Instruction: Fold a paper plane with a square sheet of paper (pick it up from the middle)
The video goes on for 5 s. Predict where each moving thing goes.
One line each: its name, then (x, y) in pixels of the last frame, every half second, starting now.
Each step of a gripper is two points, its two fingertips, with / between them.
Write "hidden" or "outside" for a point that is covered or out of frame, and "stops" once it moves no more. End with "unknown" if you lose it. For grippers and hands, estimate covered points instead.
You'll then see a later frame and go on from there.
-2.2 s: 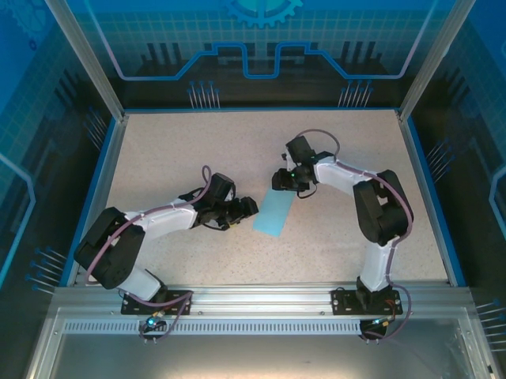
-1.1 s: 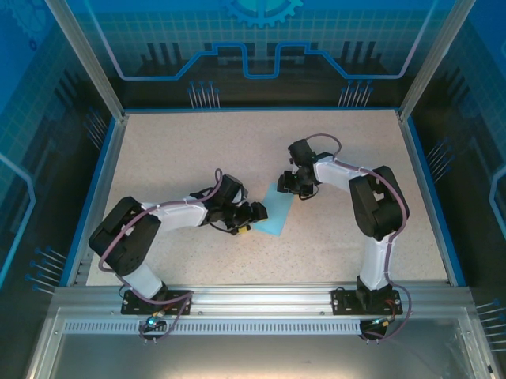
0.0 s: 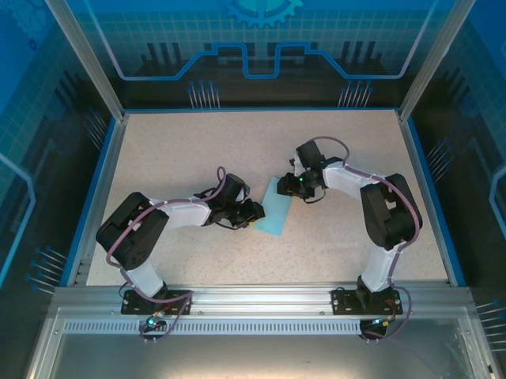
robot's left gripper: (259, 220)/(264, 217) (259, 220)/(264, 217) (263, 222)/(270, 218) (270, 213)/(278, 208) (272, 215)/(277, 211) (273, 213)/(274, 212) (273, 212)/(274, 212) (273, 212)/(274, 212) (274, 212)/(275, 211) (275, 213)/(276, 212) (274, 216)/(276, 215)
robot's right gripper: (279, 192)/(289, 195) (281, 199)/(288, 201) (280, 200)/(287, 202) (280, 200)/(286, 202) (280, 200)/(287, 202) (280, 206)/(286, 208) (277, 209)/(282, 211) (277, 211)/(280, 212) (280, 210)/(281, 210) stops

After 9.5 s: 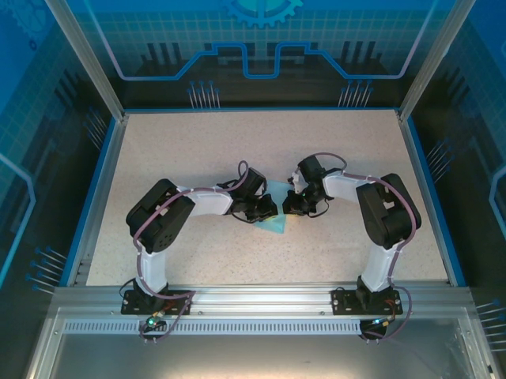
robot's left gripper: (274, 216)/(276, 215) (270, 214)/(274, 212) (267, 213)/(270, 211) (269, 208)/(272, 206) (265, 208)/(269, 207) (265, 202)/(269, 200) (269, 212)/(272, 211) stops
robot's right gripper: (284, 214)/(286, 214) (284, 214)/(286, 214) (284, 214)/(286, 214) (284, 214)/(286, 214) (284, 214)/(286, 214) (284, 214)/(286, 214) (284, 214)/(286, 214) (283, 211)/(285, 211) (276, 222)/(276, 222) (277, 225)/(278, 225) (280, 229)/(281, 229)

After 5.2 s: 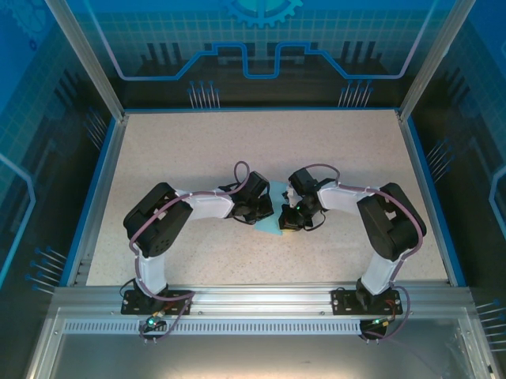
robot's right gripper: (281, 230)/(282, 230) (277, 225)/(277, 225) (277, 230)/(278, 230) (279, 230)/(279, 230) (281, 231)/(282, 231) (284, 229)/(285, 230) (276, 221)/(277, 221) (279, 228)/(280, 228) (286, 234)/(287, 234) (280, 223)/(281, 223) (280, 223)/(281, 224)

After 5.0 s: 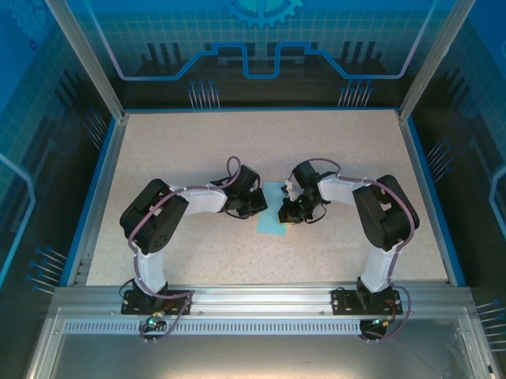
light blue folded paper: (273, 208) (273, 208) (274, 207) (274, 207) (275, 206) (274, 205) (254, 193) (227, 181) (224, 195) (250, 201) (252, 198)
robot's left gripper: (263, 208)/(263, 208) (252, 198)/(259, 195) (258, 211)/(269, 205) (265, 212)/(275, 206) (273, 211)/(280, 207) (277, 211)/(278, 210) (264, 194)/(265, 194) (233, 184)/(234, 184) (237, 198)/(239, 199) (247, 204)/(254, 206) (259, 196)/(273, 198)
robot's right gripper: (280, 223)/(281, 224) (278, 220)/(281, 221) (279, 203)/(283, 204) (282, 204)/(286, 204) (287, 205)/(291, 206) (294, 196)/(304, 200) (297, 188)/(316, 194) (303, 188)/(325, 194) (306, 187)/(328, 194) (309, 189)/(330, 197) (304, 189)/(324, 196)

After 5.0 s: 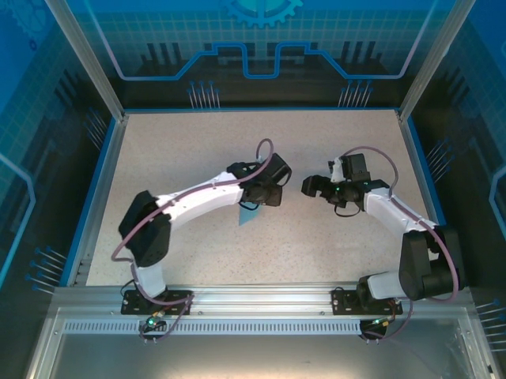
light blue folded paper: (252, 198) (253, 199) (252, 200) (252, 202) (253, 205) (255, 206) (255, 206) (255, 207) (255, 208) (252, 207) (248, 207)
robot's left gripper: (259, 195)/(274, 197) (231, 201)/(247, 196) (229, 203)/(244, 196) (222, 203)/(241, 193) (217, 204)/(238, 194) (224, 203)/(244, 194) (227, 204)/(246, 195) (244, 206)/(252, 202) (244, 209)/(250, 206) (244, 211)/(250, 208) (242, 206)/(249, 203)
robot's right gripper: (304, 189)/(324, 196) (267, 206)/(284, 210) (258, 218)/(266, 220) (261, 217)/(262, 217) (268, 218)/(270, 218) (269, 224)/(279, 226) (266, 218)/(271, 220) (270, 220)/(272, 220) (269, 219)/(273, 220) (268, 218)/(269, 218) (259, 215)/(260, 216)

